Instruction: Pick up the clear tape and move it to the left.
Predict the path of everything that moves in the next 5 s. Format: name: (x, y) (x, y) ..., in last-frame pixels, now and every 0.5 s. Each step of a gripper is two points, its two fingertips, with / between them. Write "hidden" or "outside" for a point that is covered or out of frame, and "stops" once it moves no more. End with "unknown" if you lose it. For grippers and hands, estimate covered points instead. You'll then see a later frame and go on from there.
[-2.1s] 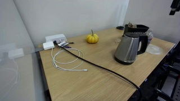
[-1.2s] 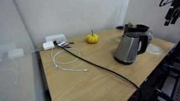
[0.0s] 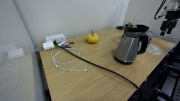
clear tape roll: (153, 49) (153, 49) (153, 49) (153, 49) (153, 49) (156, 48) (162, 40) (167, 26) (159, 6) (139, 3) (122, 13)
gripper: (168, 34)/(162, 36) (161, 40)/(156, 43) (158, 43)/(153, 46) (160, 45)/(155, 47) (157, 48)/(154, 49) (158, 47)/(157, 48) (169, 41)/(167, 42) (171, 25)/(170, 26) outside/(159, 1) outside (119, 12)/(120, 14)

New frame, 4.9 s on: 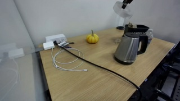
clear tape roll: (123, 10) (120, 21) (118, 23) (108, 30) (105, 42) (103, 54) (102, 66) (97, 72) (93, 78) (93, 81) (93, 81)
gripper: (122, 6)/(123, 8) (117, 18)/(118, 21) (116, 18)/(117, 21) (104, 23)/(105, 26) (97, 31)/(99, 33) (96, 33)/(99, 35) (94, 58)/(97, 60) (90, 64)/(93, 67) (86, 68)/(90, 71) (84, 62)/(93, 68) (82, 35)/(90, 42)

